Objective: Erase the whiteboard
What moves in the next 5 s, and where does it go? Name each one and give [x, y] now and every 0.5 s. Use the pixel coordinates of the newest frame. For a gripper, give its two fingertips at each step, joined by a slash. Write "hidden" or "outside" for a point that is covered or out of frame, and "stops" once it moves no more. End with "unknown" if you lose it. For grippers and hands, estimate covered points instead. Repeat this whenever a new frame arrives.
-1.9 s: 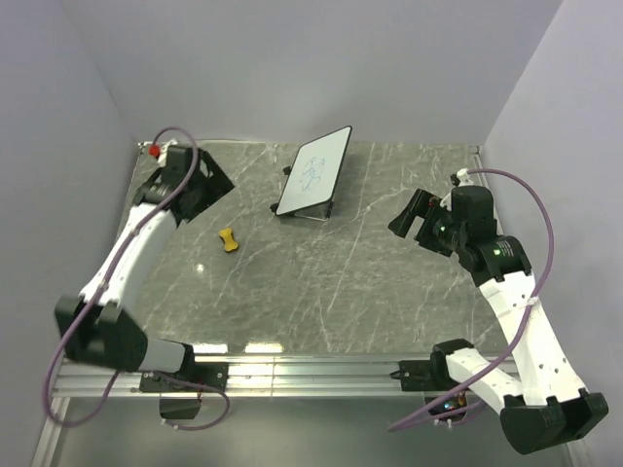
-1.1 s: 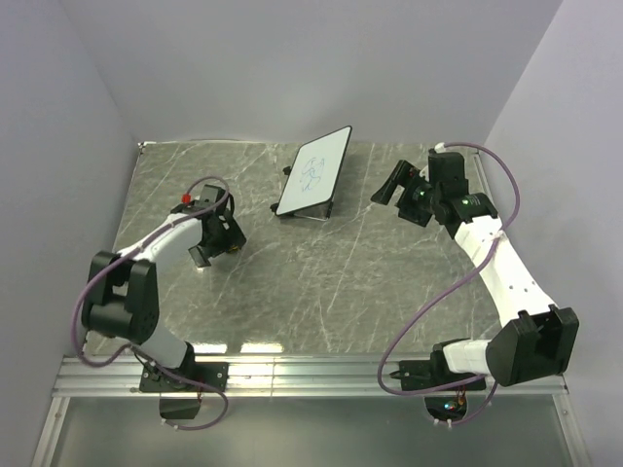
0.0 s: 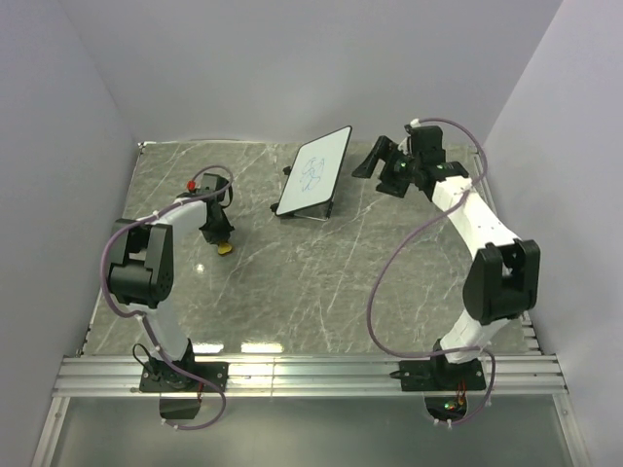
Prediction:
yellow bone-shaped eraser: [223, 242] [225, 234] [246, 209] [297, 186] [320, 180] [329, 176] [315, 175] [308, 174] [325, 167] [337, 169] [334, 167]
small black-framed whiteboard: [314, 172] [314, 172] [313, 172] [333, 167] [328, 174] [326, 175] [327, 177] [326, 178] [328, 180] [330, 184] [330, 187]
robot's left gripper: [222, 241]/[222, 241] [224, 231]/[225, 230] [246, 205]/[247, 205] [298, 182]/[299, 182] [323, 177]/[324, 177] [332, 174]/[333, 173] [325, 165]/[326, 165] [309, 173]/[310, 173] [327, 165]/[328, 165] [342, 168]/[343, 167] [338, 166]/[339, 166]
robot's right gripper: [354, 173]/[376, 187] [313, 191]/[324, 197] [328, 201]/[332, 203] [349, 190]/[351, 191] [341, 197]/[341, 197] [342, 203]/[342, 203] [342, 199]/[343, 200] [340, 206]/[340, 206] [339, 210]/[339, 210] [337, 219]/[338, 219] [337, 222]/[337, 222]

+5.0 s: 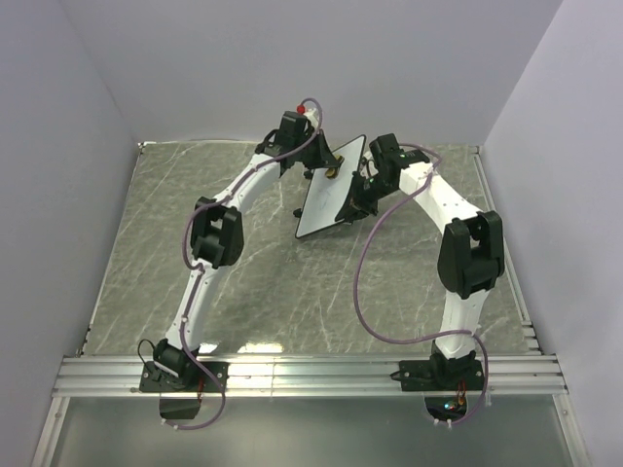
yellow bone-shaped eraser: [334, 166] [321, 171] [315, 189] [325, 189] [342, 188] [314, 195] [309, 196] [328, 198] [323, 202] [307, 204] [329, 203]
robot's left gripper: [337, 166]/[338, 166] [324, 169]/[325, 169] [318, 187]/[319, 187] [327, 187]/[328, 187] [349, 186]/[350, 186] [318, 193]/[319, 193] [310, 193]/[311, 193] [338, 196]/[339, 196] [339, 200]/[340, 200] [308, 202]/[309, 201] [329, 197]/[330, 196]

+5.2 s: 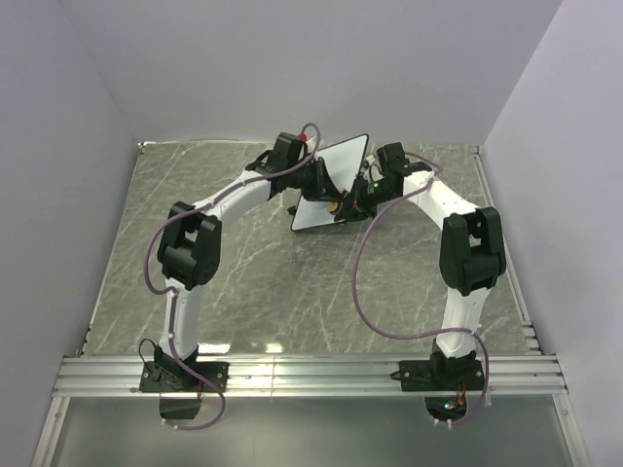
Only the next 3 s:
yellow bone-shaped eraser: [337, 202] [262, 190] [245, 221] [240, 236] stops
robot's left gripper: [339, 198]/[340, 197] [262, 187]/[264, 186] [236, 231]/[241, 230] [219, 241]/[246, 233] [219, 217]/[249, 206] [220, 206]/[250, 195] [219, 204]/[250, 193]
robot's right gripper: [336, 220]/[336, 221] [334, 218]/[335, 218] [328, 211]/[342, 222] [332, 202]/[354, 215] [363, 176]/[390, 186] [383, 187]/[410, 197] [387, 185]/[415, 194]

